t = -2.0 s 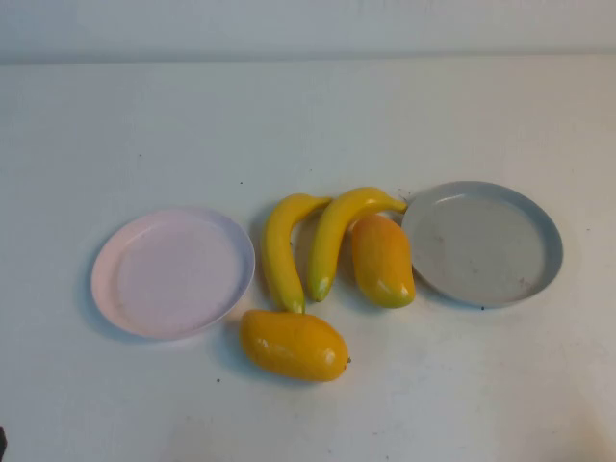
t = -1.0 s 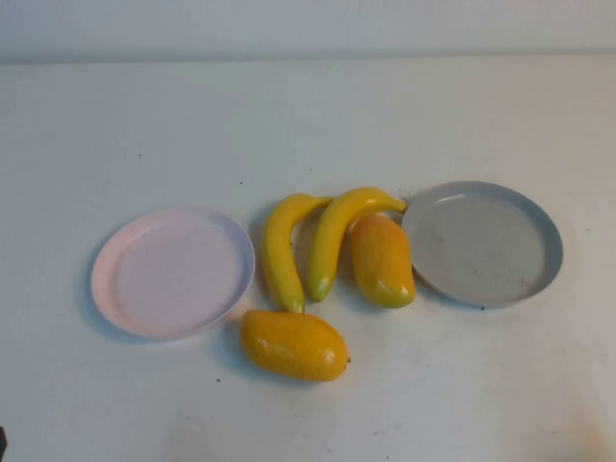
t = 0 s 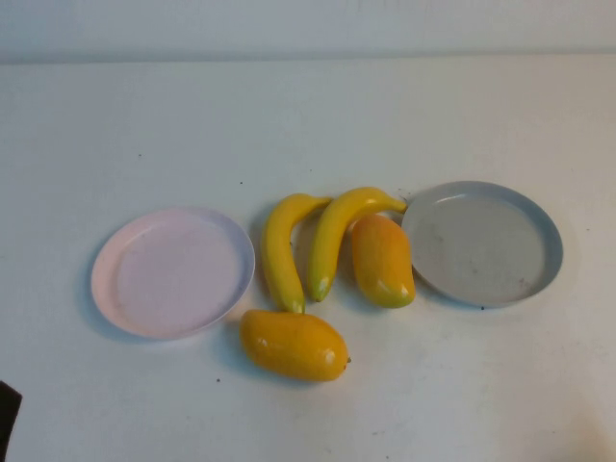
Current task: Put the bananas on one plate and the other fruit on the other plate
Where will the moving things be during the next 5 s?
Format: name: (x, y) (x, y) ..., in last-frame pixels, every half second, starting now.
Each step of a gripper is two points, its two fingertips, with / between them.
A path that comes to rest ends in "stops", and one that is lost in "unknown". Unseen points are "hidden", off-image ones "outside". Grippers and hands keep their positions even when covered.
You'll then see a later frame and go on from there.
yellow mango: (294, 345) (294, 345) (294, 345) (294, 345) (294, 345) (294, 345) (294, 345) (292, 337) (234, 289) (151, 274) (150, 282)
robot's left gripper: (2, 396)/(2, 396) (86, 402)/(86, 403) (138, 353)/(138, 353) (251, 335)/(251, 336) (299, 297)/(295, 366) (305, 290)/(297, 358) (302, 314)/(290, 378) (300, 325)/(290, 376) (213, 257)/(251, 291) (131, 272)/(176, 290) (110, 237)/(170, 257)

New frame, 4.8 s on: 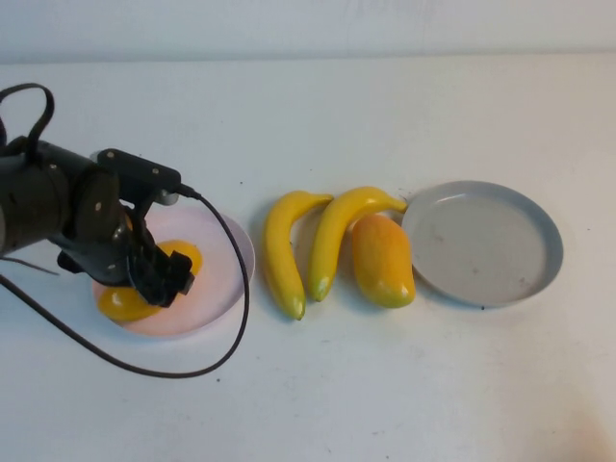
orange mango with green tip: (382, 261) (382, 261) (382, 261) (374, 259) (368, 237) (357, 207) (285, 227) (212, 266) (197, 277) (209, 283) (218, 279)
robot's left gripper: (116, 270)/(173, 293) (205, 192)/(266, 209) (342, 231)/(398, 250) (352, 239)/(407, 256) (352, 253)/(398, 268) (343, 193)/(391, 214) (262, 190)/(309, 217) (181, 263)/(226, 287) (178, 266)/(225, 286) (175, 265)/(228, 288) (189, 210)/(195, 212)

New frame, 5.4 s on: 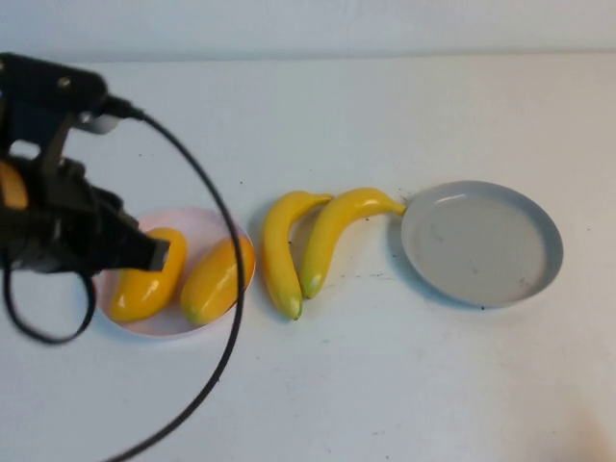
robot's left gripper: (127, 230)/(127, 230) (38, 332)/(39, 332) (72, 329)/(73, 329) outside outside stops
robot's right gripper: outside outside outside outside outside outside outside outside outside outside (497, 302)/(497, 302)

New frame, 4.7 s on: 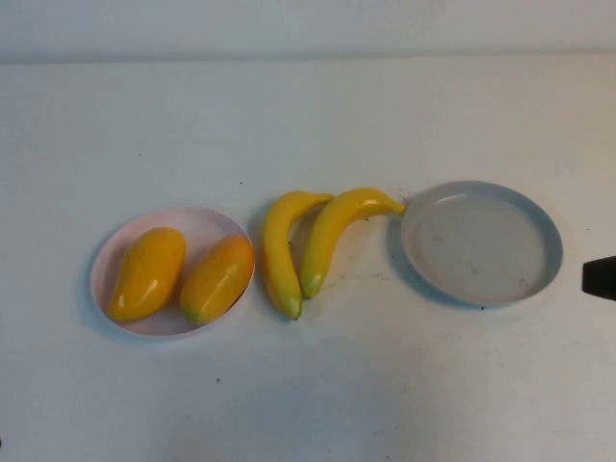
yellow banana: (337, 230) (337, 230) (337, 230) (337, 230) (352, 224) (429, 191) (495, 210) (509, 236) (503, 240) stops
robot's right gripper: (593, 279)/(593, 279) (429, 316)/(429, 316) (325, 277)/(348, 271) (297, 248)/(338, 247) (307, 257)/(342, 255) (349, 218)/(379, 213) (496, 240)/(528, 239) (477, 267)/(517, 265) (366, 261)/(404, 247) (278, 301)/(311, 279) (268, 297)/(300, 277)

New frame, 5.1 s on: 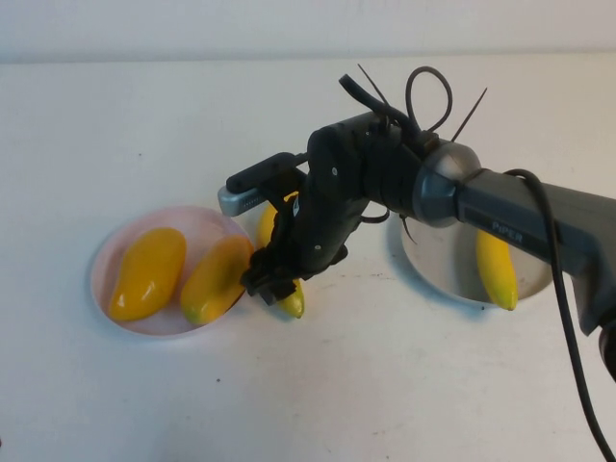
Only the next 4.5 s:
yellow banana: (280, 244) (287, 240) (407, 191) (463, 229) stops
robot's right gripper: (267, 295)/(298, 276) (284, 297)/(308, 285) (420, 249)/(449, 245) (442, 279)/(477, 276) (452, 253)/(495, 250) (564, 275)/(566, 275) outside outside outside outside

